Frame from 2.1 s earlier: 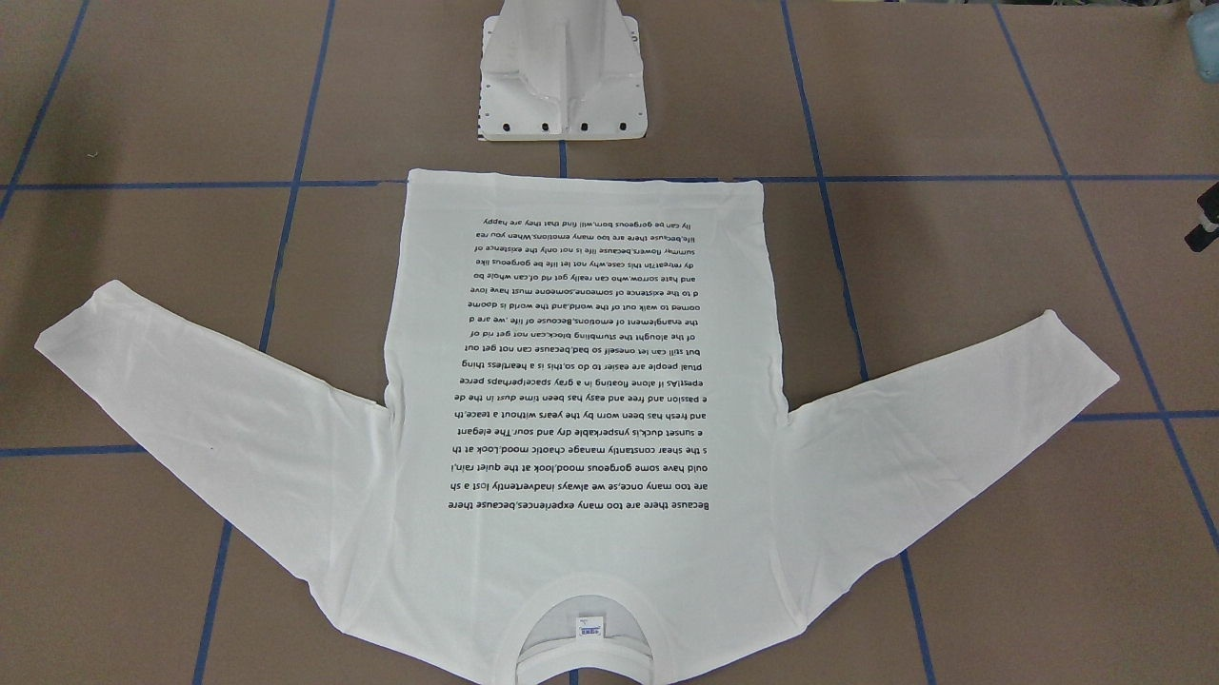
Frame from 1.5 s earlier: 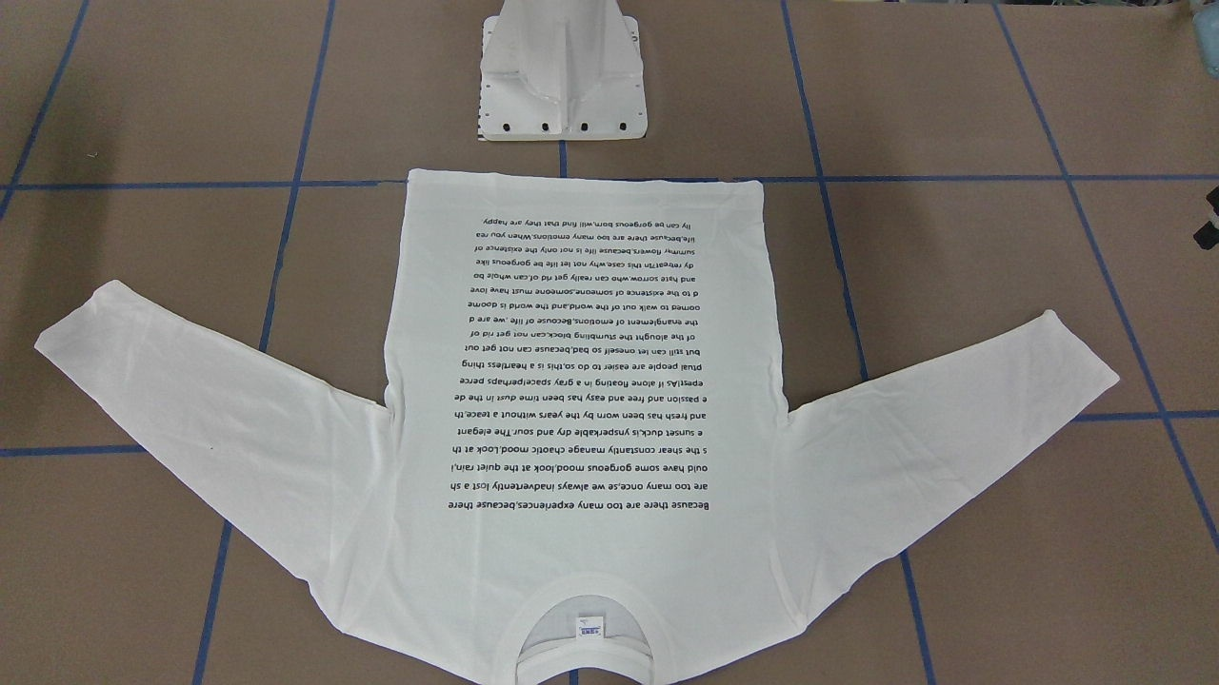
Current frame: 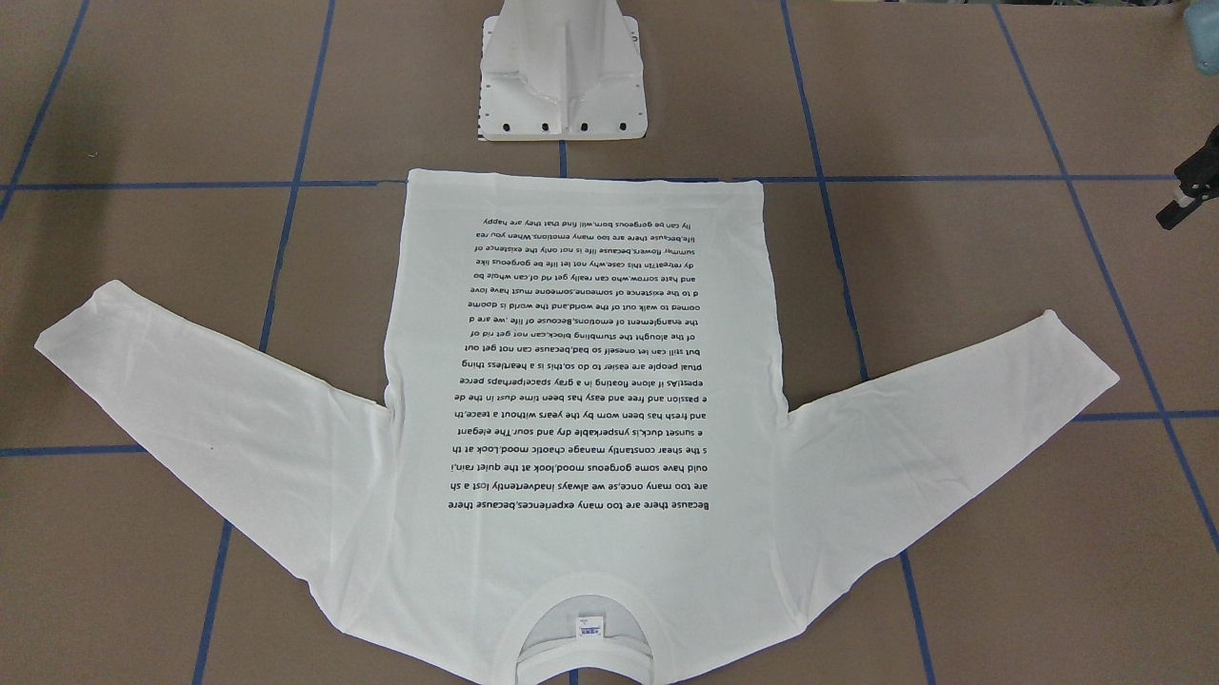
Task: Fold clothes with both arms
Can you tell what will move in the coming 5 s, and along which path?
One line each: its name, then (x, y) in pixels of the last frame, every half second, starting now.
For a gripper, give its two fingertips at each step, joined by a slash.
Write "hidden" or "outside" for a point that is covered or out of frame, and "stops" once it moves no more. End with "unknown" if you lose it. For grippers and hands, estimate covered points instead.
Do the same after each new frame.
robot's right gripper: outside outside (12, 286)/outside (25, 320)/outside (45, 329)/outside (59, 328)/(10, 327) (67, 334)/(21, 334) (68, 341)/(28, 340) (66, 340)/(31, 339) (51, 340)/(50, 339) (99, 328)/(98, 328)

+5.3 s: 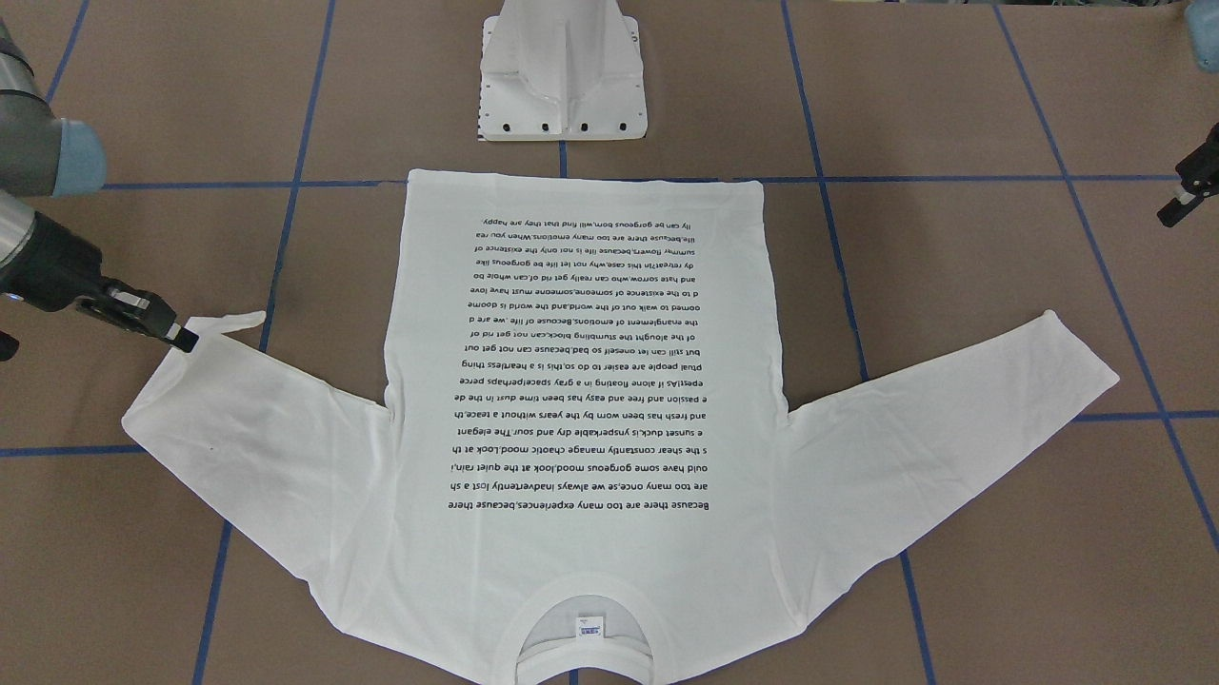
white long-sleeved shirt with black text: (590, 440) (610, 441) (629, 443) stops
robot's left gripper: outside/(1167, 224) outside/(1165, 218) outside/(1165, 215) outside/(1164, 214) outside/(1164, 214) outside/(1163, 221) (1206, 296)/(1144, 277) (1143, 333)/(1090, 317) (1123, 355)/(1075, 342) (1104, 353)/(1060, 343) (1103, 353)/(1063, 345)
robot's right gripper: (189, 344)/(188, 344) (410, 382)/(409, 382) (678, 369)/(677, 369) (750, 356)/(749, 356) (766, 353)/(752, 349) (800, 341)/(733, 324) (679, 302)/(617, 287) (484, 308)/(422, 298) (411, 313)/(348, 303) stops

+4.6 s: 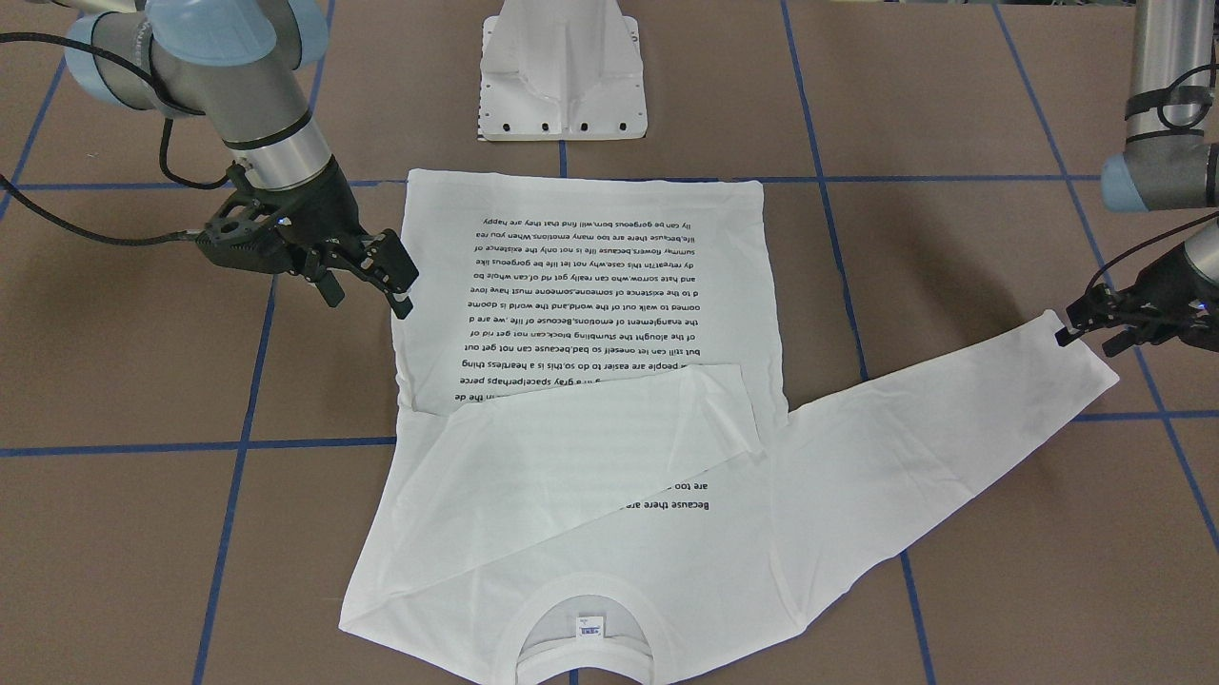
white long-sleeved shirt with black text: (638, 443) (638, 443) (638, 443) (638, 443) (638, 443) (638, 443) (635, 443) (624, 443) (608, 441) (592, 439) (579, 438)
robot's left gripper: (1103, 353)/(1061, 343) (1101, 353)/(1062, 345) (1099, 353)/(1061, 345) (1095, 352)/(1060, 345) (1089, 350)/(1065, 345) (1073, 348)/(1072, 348) (1030, 341)/(1029, 341) (796, 340)/(795, 340) (540, 382)/(539, 382) (443, 354)/(441, 354) (419, 339)/(417, 339)
robot's right gripper: (404, 315)/(341, 304) (406, 314)/(343, 304) (407, 314)/(343, 303) (407, 313)/(344, 303) (409, 313)/(346, 302) (406, 309)/(344, 299) (390, 305)/(327, 296) (304, 320)/(238, 310) (214, 323)/(142, 313) (167, 321)/(95, 310) (158, 321)/(85, 310)

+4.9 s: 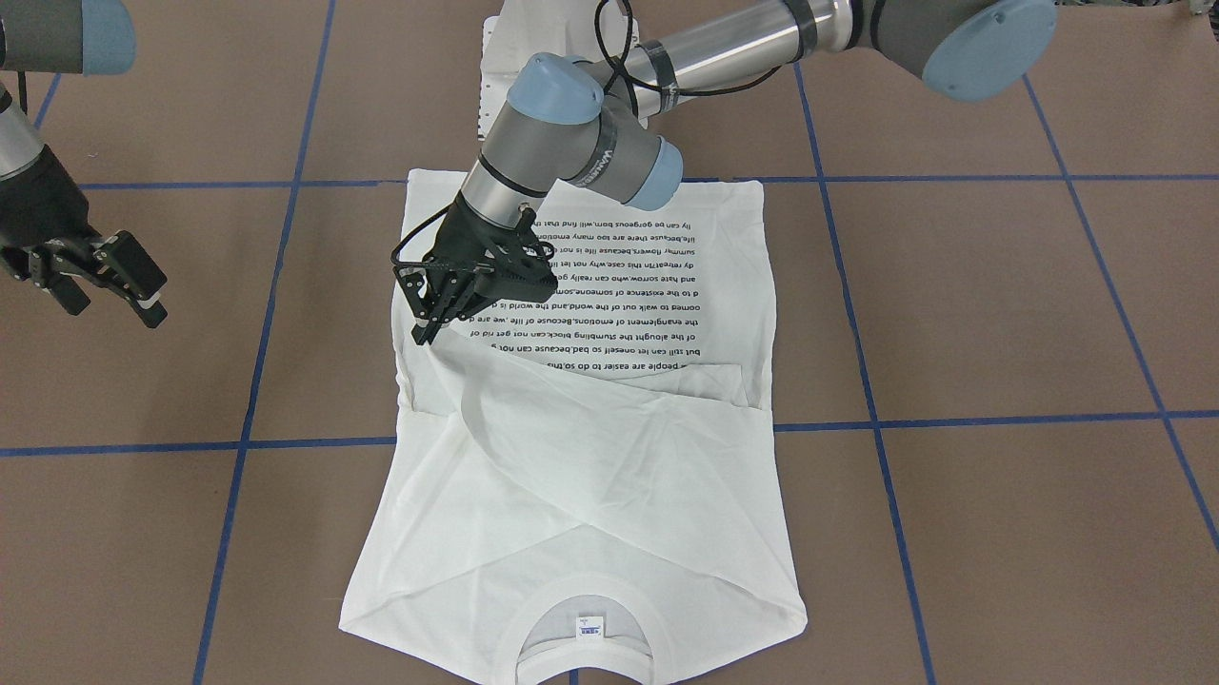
robot's left gripper: (421, 341)/(420, 340) (406, 334)/(405, 334) (424, 329)/(380, 326) (510, 289)/(445, 279) (623, 274)/(557, 254) (700, 285)/(633, 260) stops
robot's right gripper: (158, 322)/(86, 310) (153, 319)/(81, 307) (152, 320)/(81, 307) (246, 307)/(181, 297) (395, 249)/(343, 240) (433, 204)/(392, 189) (443, 179)/(407, 162) (439, 181)/(406, 164) (436, 183)/(406, 167) (426, 182)/(413, 176) (421, 177)/(421, 177)

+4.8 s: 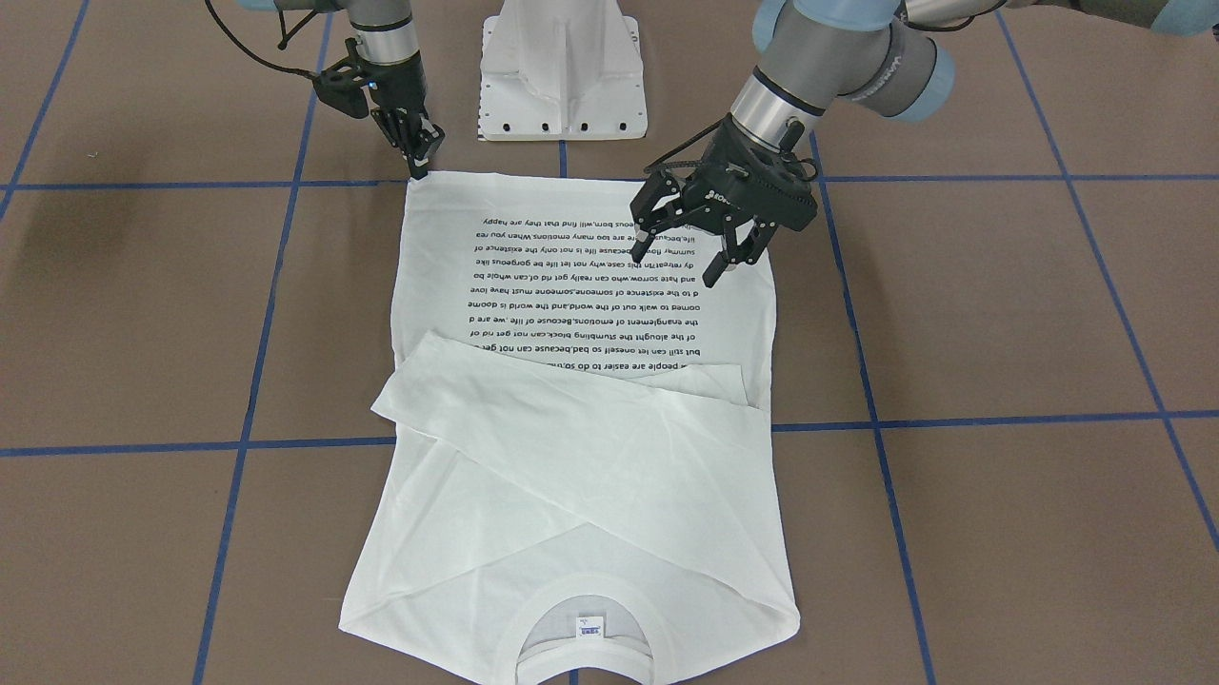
white long-sleeved shirt with black text: (579, 438) (572, 428) (565, 417) (558, 407) stops
robot's left gripper: (702, 284)/(636, 260) (702, 279)/(637, 257) (698, 235)/(639, 220) (709, 202)/(650, 197) (731, 165)/(678, 168) (732, 156)/(685, 163) (737, 164)/(693, 172) (740, 163)/(698, 172) (743, 158)/(705, 166) (735, 158)/(710, 164) (723, 162)/(723, 162)
robot's right gripper: (420, 179)/(420, 179) (422, 175)/(422, 175) (410, 166)/(410, 166) (383, 150)/(383, 150) stops

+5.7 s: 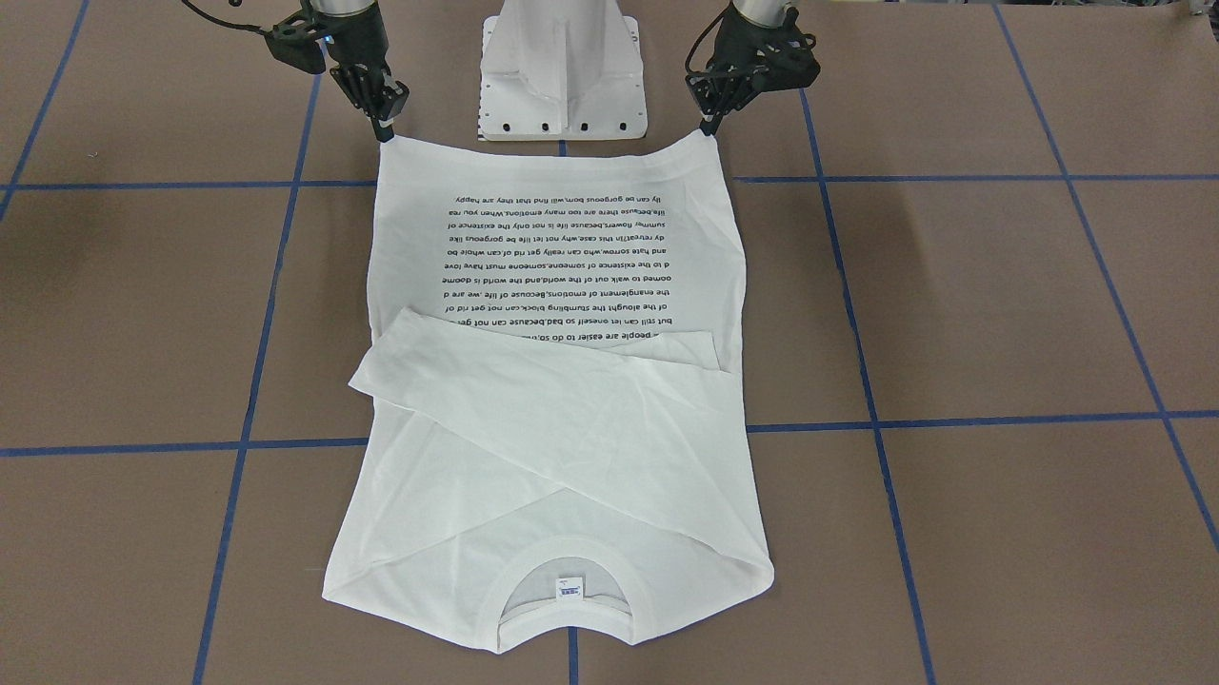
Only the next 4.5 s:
white long-sleeved shirt with black text: (554, 398) (553, 420) (552, 442) (549, 470) (549, 475) (549, 480) (551, 483) (554, 487) (557, 492) (560, 498)
robot's left gripper: (707, 134)/(707, 134) (719, 188)/(718, 188) (747, 293)/(746, 293) (769, 395)/(769, 395) (769, 464)/(769, 464) (775, 505)/(775, 505) (780, 524)/(779, 524) (776, 540)/(775, 540) (789, 551)/(789, 551) (823, 563)/(803, 567)
robot's right gripper: (386, 142)/(386, 142) (383, 176)/(383, 176) (353, 287)/(353, 287) (282, 400)/(282, 400) (294, 470)/(294, 470) (309, 515)/(309, 515) (318, 531)/(318, 531) (315, 540)/(315, 540) (314, 551)/(314, 551) (319, 575)/(304, 565)

